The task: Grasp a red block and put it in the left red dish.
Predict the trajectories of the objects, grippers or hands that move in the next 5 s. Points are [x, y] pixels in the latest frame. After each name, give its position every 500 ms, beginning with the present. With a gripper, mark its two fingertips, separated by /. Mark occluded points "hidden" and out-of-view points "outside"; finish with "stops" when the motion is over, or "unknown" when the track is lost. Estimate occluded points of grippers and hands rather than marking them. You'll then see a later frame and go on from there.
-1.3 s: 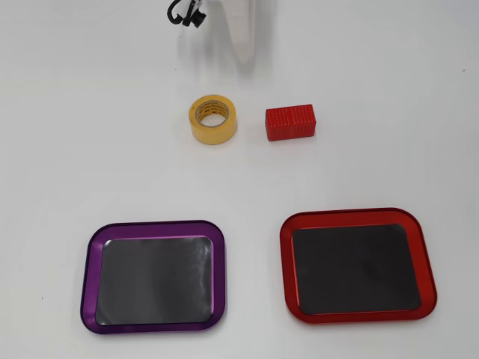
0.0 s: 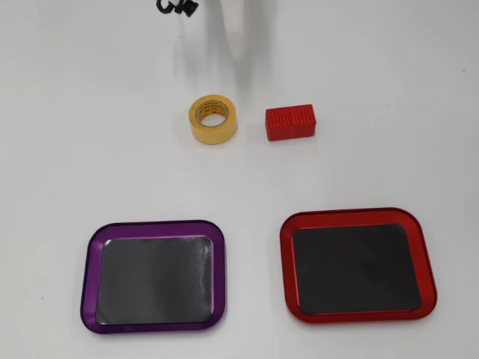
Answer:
red block: [290, 123] [290, 123] [290, 123] [290, 123] [290, 121] [303, 120] [367, 120] [386, 197] [368, 237] [373, 254] [376, 265]
gripper: [235, 45]/[235, 48] [280, 44]/[288, 63] [299, 82]/[311, 118] [301, 106]/[312, 141] [281, 118]/[288, 143] [284, 118]/[286, 125] [361, 135]/[366, 138] [374, 210]/[381, 213] [359, 240]/[364, 245] [356, 237]/[370, 249] [368, 188]/[389, 201]

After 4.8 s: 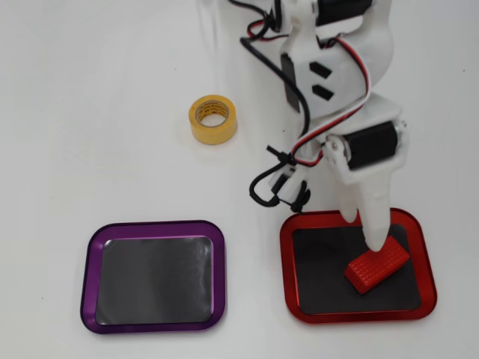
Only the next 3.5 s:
gripper: [355, 223]/[372, 239] [343, 57]/[378, 72] outside [243, 36]/[245, 41] [240, 59]/[237, 74] [240, 58]/[239, 70] [240, 55]/[240, 55] [240, 55]/[240, 55]

